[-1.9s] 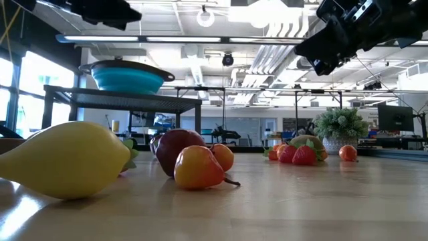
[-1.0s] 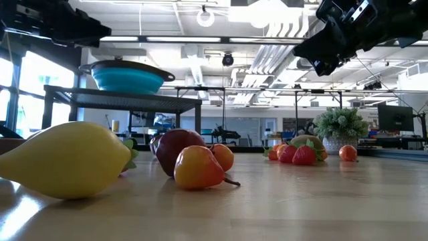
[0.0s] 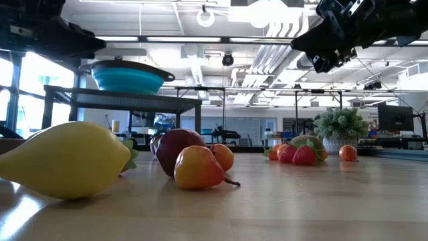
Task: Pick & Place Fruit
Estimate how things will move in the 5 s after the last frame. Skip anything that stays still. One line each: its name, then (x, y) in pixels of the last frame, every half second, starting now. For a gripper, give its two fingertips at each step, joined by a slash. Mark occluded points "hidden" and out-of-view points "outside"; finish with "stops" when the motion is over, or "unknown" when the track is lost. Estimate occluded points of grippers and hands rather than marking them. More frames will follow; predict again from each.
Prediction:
robot's left gripper: (103, 43)/(103, 43) (97, 34)/(97, 34) (97, 35)/(97, 35) stops
robot's right gripper: (291, 44)/(291, 44) (289, 36)/(289, 36) (283, 29)/(283, 29) (281, 33)/(281, 33) (274, 58)/(274, 58) (273, 86)/(273, 86) (272, 115)/(276, 116) (274, 119)/(282, 121) (276, 130)/(282, 131) (274, 140)/(282, 140) (274, 140)/(282, 140)

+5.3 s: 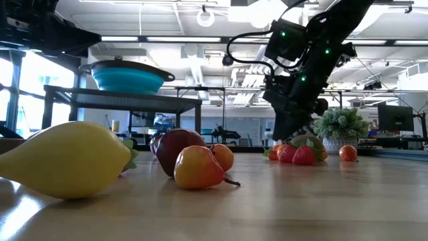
small yellow-orange pear: (280, 150) (278, 145) (277, 141) (256, 87) (238, 53) (236, 50) (235, 46) (234, 45) (230, 31) (222, 18) (199, 19)
robot's left gripper: (99, 37)/(99, 37) (99, 37)/(99, 37) (99, 37)/(99, 37) (99, 37)/(99, 37) (99, 32)/(99, 32) (102, 38)/(92, 25) (109, 38)/(99, 23) (111, 31)/(101, 19) (116, 29)/(108, 16) (119, 28)/(112, 16) (119, 30)/(113, 18)
robot's right gripper: (275, 140)/(281, 140) (278, 140)/(278, 140) (274, 127)/(274, 127) (257, 72)/(257, 72) (242, 40)/(242, 40) (240, 35)/(240, 35) (240, 34)/(240, 34) (239, 31)/(239, 31) (237, 23)/(237, 23) (234, 6)/(234, 6) (206, 9)/(206, 10)

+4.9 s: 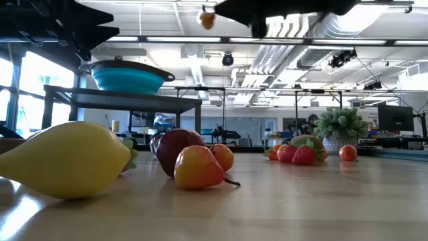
small yellow-orange pear: (207, 20) (167, 13) (163, 32) (159, 51) (155, 70) hidden hidden hidden hidden hidden hidden
robot's left gripper: (119, 29)/(113, 17) (118, 30)/(111, 17) (118, 33)/(111, 21) (118, 33)/(111, 21) (118, 33)/(111, 21) (118, 33)/(111, 21) (118, 40)/(112, 29) (118, 43)/(112, 33) stops
robot's right gripper: (213, 8)/(213, 9) (174, 1)/(174, 1) (159, 34)/(159, 34) (165, 50)/(165, 50) (163, 57)/(163, 57) (161, 54)/(166, 57) (175, 45)/(175, 46) (180, 61)/(180, 61) (229, 60)/(229, 60) (285, 75)/(285, 75) (317, 92)/(317, 92)

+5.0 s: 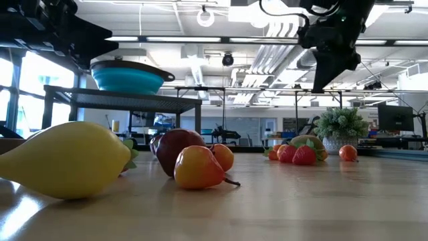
small red-orange pear: (320, 153) (320, 153) (320, 153) (320, 153) (320, 153) (320, 153) (320, 153) (320, 153) (321, 153) (320, 147) (315, 132)
robot's right gripper: (317, 92)/(317, 92) (327, 103)/(327, 103) (316, 106)/(322, 109) (323, 106)/(322, 109) (326, 118)/(323, 119) (325, 138)/(323, 135) (321, 142)/(319, 140) (320, 141)/(318, 140) (319, 140)/(319, 140) (319, 140)/(319, 140) (317, 120)/(317, 120)

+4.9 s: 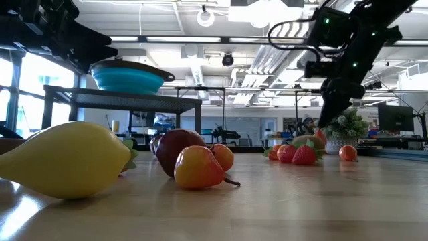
small red-orange pear: (319, 139) (289, 97) (264, 54) (244, 38) (229, 32) (223, 27) (223, 23) (201, 21) (188, 22) (188, 27) (188, 29)
robot's left gripper: (117, 51)/(111, 41) (117, 51)/(111, 41) (117, 51)/(111, 41) (118, 46)/(112, 36) (121, 41)/(117, 31) (139, 46)/(137, 36) (151, 36)/(149, 26) (164, 37)/(164, 25) (166, 38)/(165, 26) (177, 37)/(175, 26) (194, 37)/(193, 27)
robot's right gripper: (319, 126)/(319, 126) (296, 88)/(296, 88) (269, 38)/(269, 38) (255, 29)/(255, 29) (236, 21)/(236, 21) (236, 19)/(236, 19) (236, 15)/(236, 15) (206, 13)/(206, 13) (202, 17)/(202, 17) stops

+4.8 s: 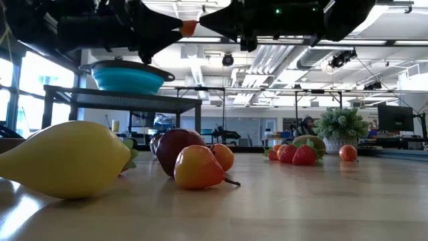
small red-orange pear: (188, 28) (188, 30) (188, 32) (188, 33) (188, 33) (188, 35) (167, 31) (146, 28) (134, 33) hidden hidden
robot's left gripper: (185, 34)/(184, 24) (198, 37)/(198, 27) (198, 37)/(197, 27) (198, 36)/(198, 28) (198, 36)/(198, 28) (198, 39)/(197, 31) (186, 24)/(187, 17) (153, 23)/(157, 18) (127, 44)/(134, 43) (117, 57)/(124, 57) (117, 57)/(126, 57)
robot's right gripper: (201, 19)/(201, 19) (201, 21)/(201, 21) (201, 22)/(201, 22) (201, 23)/(201, 23) (201, 23)/(201, 23) (202, 23)/(204, 30) (218, 27)/(219, 34) (219, 32)/(220, 39) stops

